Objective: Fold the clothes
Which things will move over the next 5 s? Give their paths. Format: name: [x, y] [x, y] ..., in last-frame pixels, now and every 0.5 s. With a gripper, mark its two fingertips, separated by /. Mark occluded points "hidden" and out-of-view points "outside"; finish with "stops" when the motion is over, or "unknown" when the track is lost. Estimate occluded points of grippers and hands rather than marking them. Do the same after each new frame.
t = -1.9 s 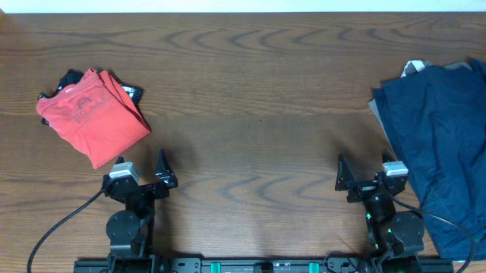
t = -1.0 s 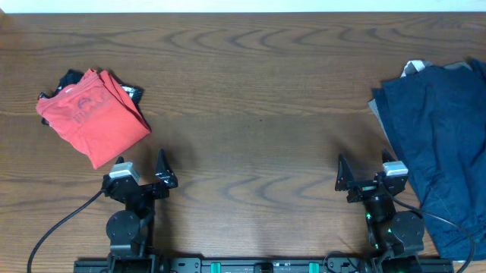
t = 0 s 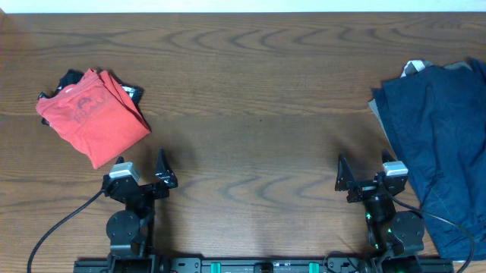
robot's left gripper: [124, 158]/[161, 150] [131, 166]/[167, 158] [128, 160]/[165, 149] stops
robot's right gripper: [341, 155]/[380, 150] [348, 158]/[389, 159] [376, 134]/[418, 142] [407, 155]/[437, 165] [409, 158]/[436, 168] [408, 162]/[433, 170] [419, 164]/[422, 165] [407, 158]/[425, 165] [412, 158]/[420, 161] [420, 155]/[423, 156] [422, 155]/[422, 155]

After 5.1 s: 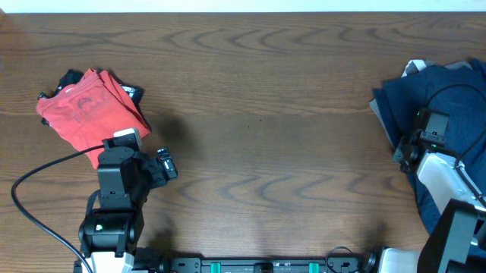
navy blue shorts: [443, 142] [448, 118] [402, 125] [386, 121] [370, 117] [353, 112] [353, 112] [353, 112] [292, 103] [208, 104] [207, 102]
robot's left gripper: [130, 160]/[167, 149] [130, 160]/[167, 149] [129, 159]/[167, 149] [129, 156]/[166, 145] [133, 158]/[165, 140] [190, 141]/[217, 128] [248, 142]/[271, 134] [263, 139]/[265, 138] [194, 87]/[194, 87] [170, 147]/[189, 121] [183, 200]/[206, 173]
robot's right gripper: [419, 156]/[419, 156] [473, 62]/[473, 62] [361, 82]/[361, 82] [265, 72]/[274, 69] [339, 116]/[361, 116] [378, 125]/[407, 133] [388, 129]/[417, 139] [388, 130]/[417, 140] [387, 130]/[417, 140] [369, 128]/[403, 138] [331, 125]/[360, 131]

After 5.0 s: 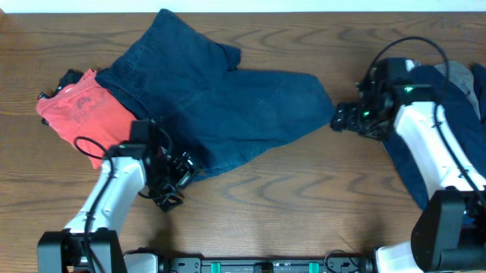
navy blue shorts: [207, 102] [207, 102] [207, 105] [219, 97] [270, 81] [273, 99] [271, 51] [268, 20] [230, 87] [225, 95] [225, 95]
robot's left gripper: [183, 200]/[206, 173] [194, 182]/[196, 179] [191, 185]/[191, 184] [182, 143]/[182, 143] [144, 68]/[145, 68] [141, 47]/[142, 47] outside [153, 16]/[154, 16] [178, 132]/[179, 132] [175, 153]/[176, 153] [175, 153]/[176, 152]
robot's right gripper: [331, 125]/[360, 131] [306, 125]/[332, 133] [309, 127]/[327, 136] [330, 108]/[330, 108] [425, 41]/[425, 41] [466, 24]/[466, 24] outside [481, 20]/[481, 20] [411, 105]/[411, 105] [314, 140]/[332, 143] [302, 146]/[318, 152]

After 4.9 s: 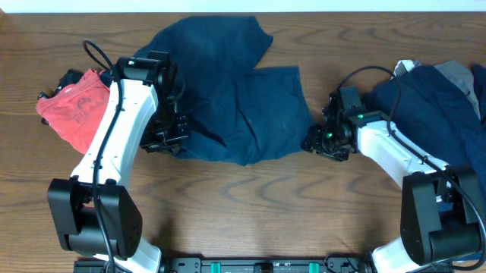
navy blue shorts: [225, 95] [225, 96] [249, 106] [273, 116] [283, 111] [262, 105] [256, 103] [251, 102] [251, 102] [251, 101] [245, 117]
robot's left gripper: [175, 153]/[176, 153] [175, 153]/[176, 152] [178, 154]/[179, 154] [215, 178]/[216, 178] [217, 169]/[218, 169] [174, 128]/[175, 128] [169, 102]/[170, 100] [159, 110]/[181, 97] [145, 118]/[173, 99] [160, 126]/[184, 110] [172, 133]/[173, 132]
robot's right gripper: [303, 146]/[319, 152] [308, 142]/[312, 145] [349, 137]/[349, 137] [403, 156]/[403, 156] [417, 126]/[417, 126] [357, 69]/[357, 69] [330, 46]/[330, 46] [315, 72]/[326, 73] [313, 99]/[327, 100] [316, 104]/[329, 105] [321, 105]/[335, 106]

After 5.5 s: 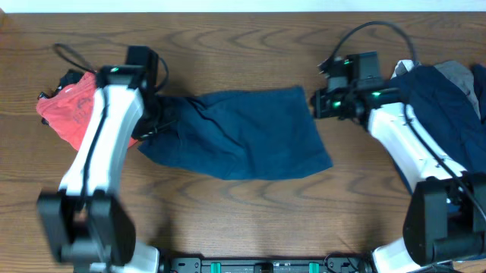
navy blue shorts: [239, 133] [230, 146] [224, 167] [249, 174] [250, 171] [248, 162] [253, 159] [262, 163] [272, 167] [266, 164] [266, 175]
robot's left gripper: [159, 130]/[160, 129] [165, 131]/[166, 131] [185, 134]/[186, 134] [209, 149]/[210, 148] [213, 147]/[214, 147] [213, 132]/[215, 132] [257, 146]/[259, 146] [268, 154]/[283, 156] [272, 130]/[291, 134] [230, 108]/[249, 107] [221, 162]/[235, 161]
robot's right gripper: [304, 105]/[304, 105] [222, 162]/[222, 162] [194, 173]/[194, 173] [265, 148]/[266, 148] [291, 172]/[293, 171] [272, 143]/[273, 143] [273, 140]/[275, 141] [281, 146]/[286, 146] [335, 109]/[344, 111] [296, 170]/[302, 170] [302, 173]/[310, 174]

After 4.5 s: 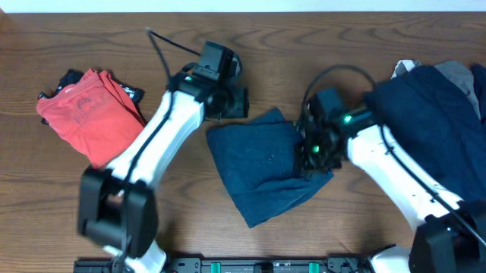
navy blue shorts: [266, 164] [266, 175] [271, 177] [271, 177] [271, 177] [268, 178] [268, 179] [271, 178] [274, 177] [246, 148] [154, 108]
robot's left gripper: [230, 108]/[249, 107] [221, 162]/[235, 161] [224, 145]/[244, 144] [243, 124]/[266, 128] [257, 145]/[262, 146] [247, 143]/[248, 144] [216, 167]/[230, 166] [199, 166]/[234, 159] [223, 172]/[249, 167] [235, 156]/[236, 156] [112, 77]/[112, 76]
robot's right gripper: [296, 170]/[302, 170] [302, 173]/[310, 174] [312, 145]/[327, 146] [327, 160]/[343, 164] [323, 169]/[324, 170] [317, 150]/[317, 150] [312, 145]/[314, 145] [301, 153]/[312, 152] [300, 153]/[312, 152] [304, 137]/[319, 136] [313, 135]/[329, 134]

